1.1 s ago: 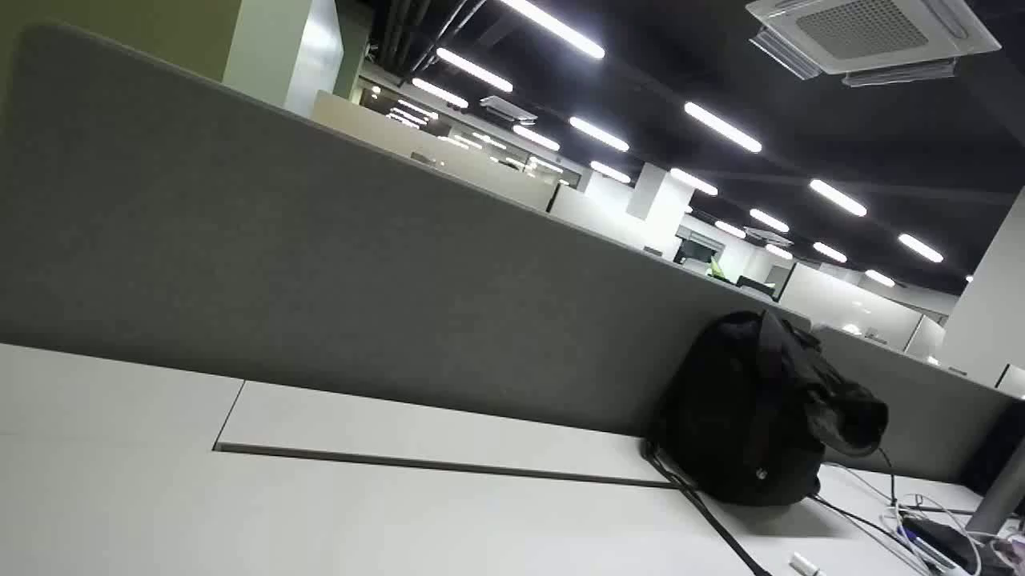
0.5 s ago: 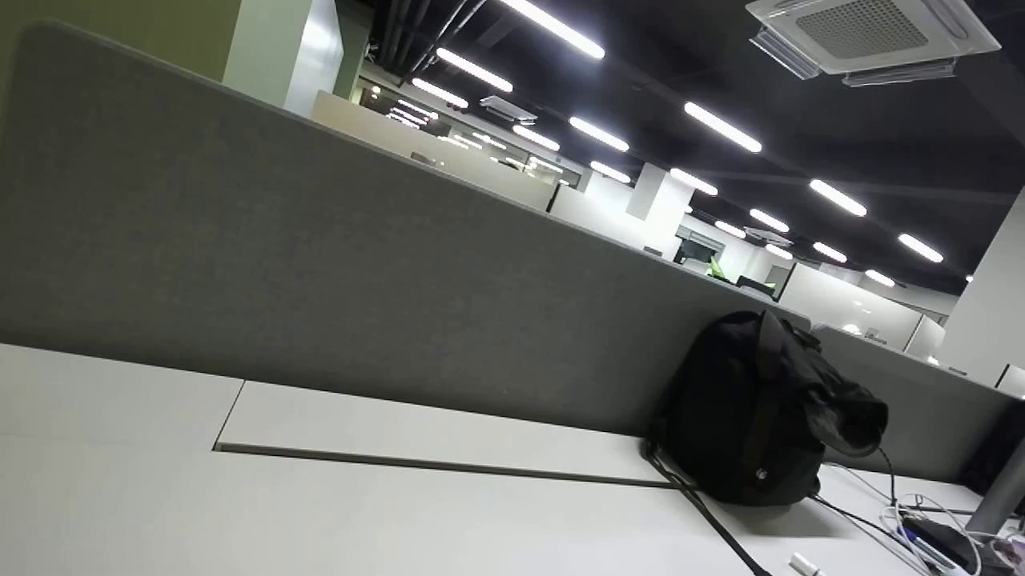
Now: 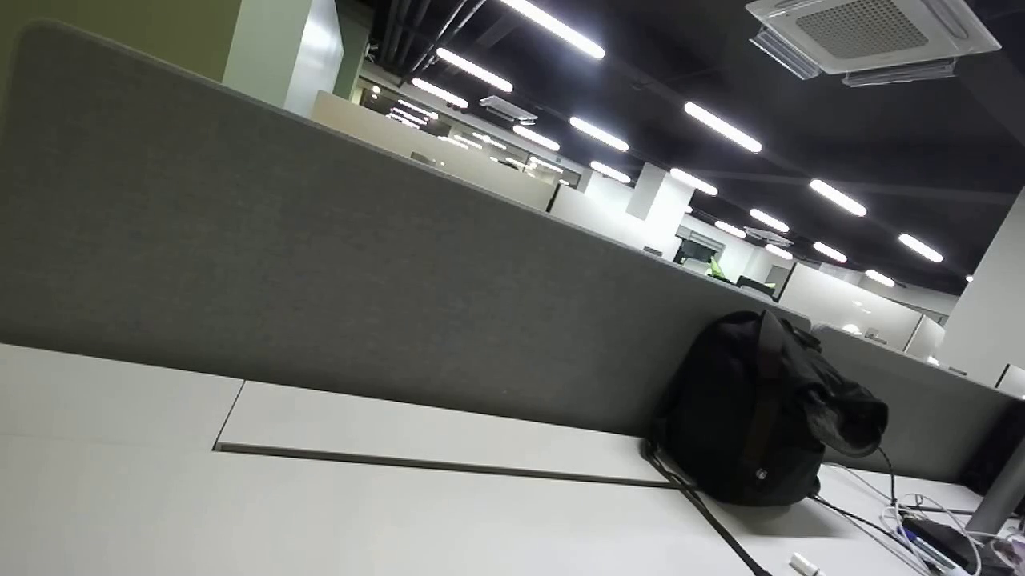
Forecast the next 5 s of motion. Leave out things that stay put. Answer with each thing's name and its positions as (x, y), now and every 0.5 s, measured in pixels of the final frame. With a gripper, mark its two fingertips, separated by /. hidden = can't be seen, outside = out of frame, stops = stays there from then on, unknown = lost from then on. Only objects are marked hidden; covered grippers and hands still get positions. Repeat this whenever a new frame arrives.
gripper: outside outside outside (981, 425)/(980, 426) (974, 428)/(974, 428) (974, 428)/(973, 428) (974, 428)/(973, 428) (974, 428)/(973, 428) (971, 437)/(971, 437) (927, 493)/(927, 493) (874, 519)/(874, 519)

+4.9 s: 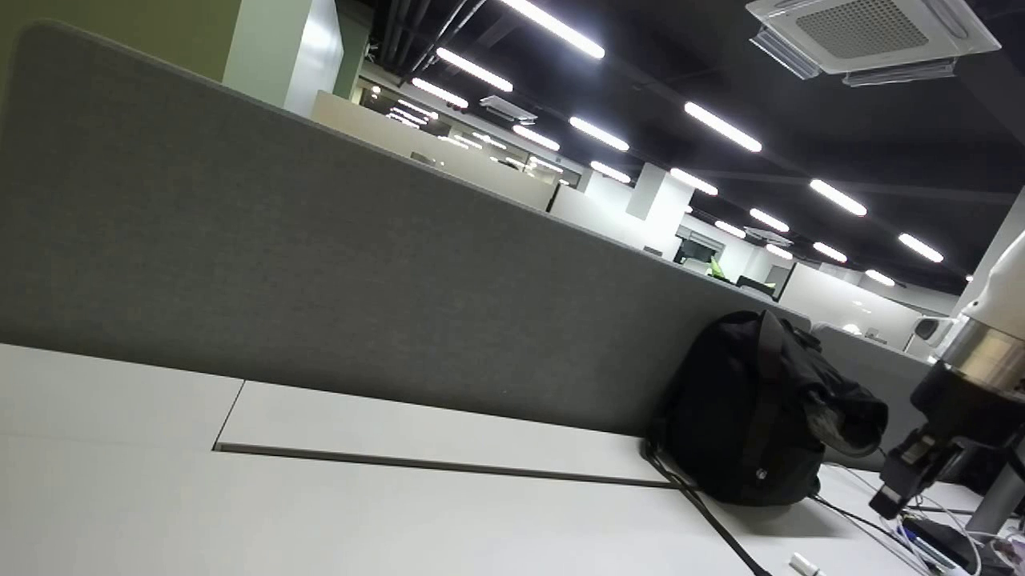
gripper: (881, 510)/(880, 510) (871, 547)/(871, 547) (874, 551)/(874, 551) (874, 550)/(874, 551) (867, 563)/(867, 563) outside outside outside outside outside (836, 570)/(836, 570)

